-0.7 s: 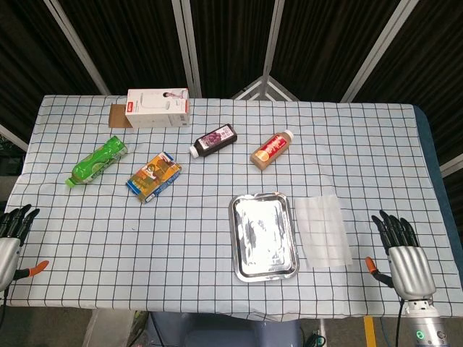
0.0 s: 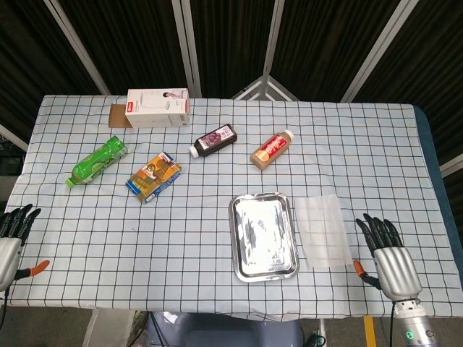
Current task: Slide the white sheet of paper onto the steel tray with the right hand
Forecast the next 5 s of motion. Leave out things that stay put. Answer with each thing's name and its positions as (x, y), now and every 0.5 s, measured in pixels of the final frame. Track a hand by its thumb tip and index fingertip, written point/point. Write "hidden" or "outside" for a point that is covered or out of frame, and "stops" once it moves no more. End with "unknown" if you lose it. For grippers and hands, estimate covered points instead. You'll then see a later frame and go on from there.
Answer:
white sheet of paper: (323, 231) (323, 231) (323, 231) (323, 231) (323, 231) (321, 230) (318, 226) (316, 222) (316, 221) (323, 220) (302, 223)
right robot hand: (355, 260)/(357, 220) (335, 264)/(331, 225) (337, 264)/(329, 227) (350, 267)/(341, 230) (354, 266)/(346, 230) (349, 264)/(344, 227) (342, 261)/(336, 224) (335, 256)/(330, 227) (331, 254)/(329, 242) (326, 250)/(327, 247) (307, 252)/(308, 249)

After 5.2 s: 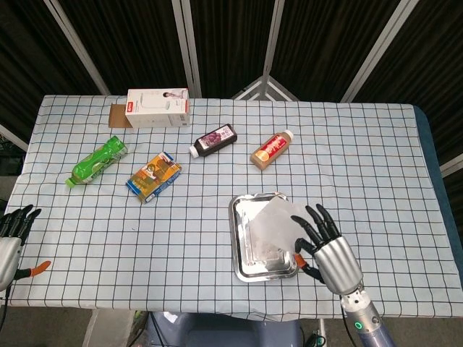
white sheet of paper: (284, 225) (273, 244) (268, 238) (263, 246) (270, 237) (277, 228) (271, 237) (266, 239) (265, 237) (262, 236) (260, 236)
right robot hand: (296, 254)/(297, 251) (283, 275)/(283, 271) (279, 273)/(273, 263) (279, 282)/(268, 272) (282, 272)/(274, 266) (285, 267)/(279, 262) (283, 279)/(276, 274) (281, 281)/(273, 276) (280, 279)/(273, 274) (280, 275)/(266, 265) (288, 262)/(268, 244)

